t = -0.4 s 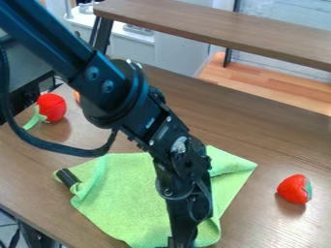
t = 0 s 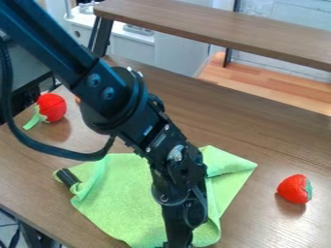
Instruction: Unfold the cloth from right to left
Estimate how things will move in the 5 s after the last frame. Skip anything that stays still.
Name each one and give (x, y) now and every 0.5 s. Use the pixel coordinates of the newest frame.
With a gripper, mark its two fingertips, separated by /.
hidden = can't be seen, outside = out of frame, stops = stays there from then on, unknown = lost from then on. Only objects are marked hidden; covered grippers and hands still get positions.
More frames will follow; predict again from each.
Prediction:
green cloth with black tabs: (155, 192) (157, 194) (159, 197) (160, 197) (161, 195) (162, 194) (163, 191) (164, 183) (162, 174) (162, 170) (164, 166)
black robot gripper: (173, 246)/(182, 246) (173, 246)/(182, 246) (174, 246)/(182, 246) (173, 232)/(179, 231) (170, 206)/(176, 203) (172, 190)/(177, 186) (178, 170)/(183, 166) (182, 144)/(187, 140) (183, 123)/(188, 119) (182, 110)/(187, 106) (180, 100)/(186, 96)

